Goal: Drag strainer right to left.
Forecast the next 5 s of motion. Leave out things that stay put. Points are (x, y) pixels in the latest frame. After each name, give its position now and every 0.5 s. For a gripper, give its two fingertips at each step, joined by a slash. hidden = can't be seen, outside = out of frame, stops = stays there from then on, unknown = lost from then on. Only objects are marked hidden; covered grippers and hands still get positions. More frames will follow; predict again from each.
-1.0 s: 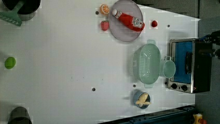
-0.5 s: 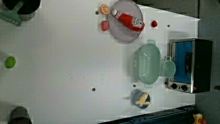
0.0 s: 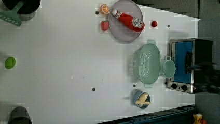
green oval strainer: (147, 64) (147, 64) (145, 65) (142, 66) (137, 67) (127, 68) (117, 69) (109, 69) (101, 69) (94, 69) (90, 69)
black robot gripper: (187, 69)/(193, 85) (149, 72)/(155, 85) (143, 68)/(147, 82) (137, 64)/(139, 78) (129, 62)/(130, 77) (118, 62)/(119, 77) (107, 62)/(109, 78) (97, 62)/(99, 79) (89, 61)/(90, 79) (80, 61)/(82, 79) (82, 61)/(85, 79)

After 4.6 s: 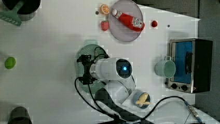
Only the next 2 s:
green oval strainer: (92, 69) (89, 69) (86, 69) stops
black robot gripper: (77, 61)/(79, 79) (84, 61)/(87, 79) (110, 52)/(115, 72) (174, 29)/(180, 50) outside

